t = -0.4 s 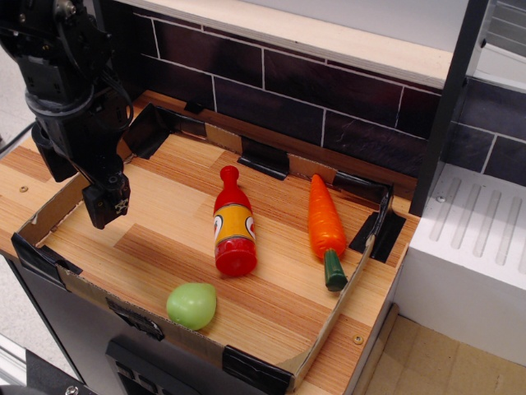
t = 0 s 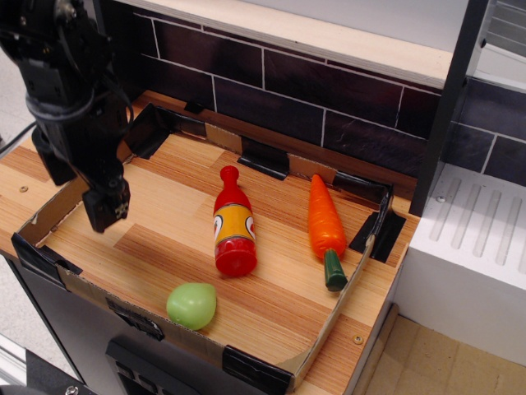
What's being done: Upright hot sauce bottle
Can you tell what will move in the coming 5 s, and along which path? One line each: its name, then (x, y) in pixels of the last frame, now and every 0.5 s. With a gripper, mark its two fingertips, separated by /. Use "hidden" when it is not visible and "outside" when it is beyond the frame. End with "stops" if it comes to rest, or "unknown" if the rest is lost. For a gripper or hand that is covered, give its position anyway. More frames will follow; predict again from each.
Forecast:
red hot sauce bottle: (234, 225) (234, 225) (234, 225) (234, 225) (234, 225) (234, 225) (231, 225) (208, 195) (193, 158) (184, 126) (183, 109)
black robot gripper: (62, 182)/(102, 229) (106, 177)/(158, 205) (150, 172)/(214, 181) (178, 178)/(245, 178) (196, 191)/(261, 190) (215, 195)/(251, 194) (219, 197)/(246, 197) (200, 160)/(226, 160) (183, 107)/(208, 109) (170, 69)/(195, 73) (166, 50)/(192, 54)

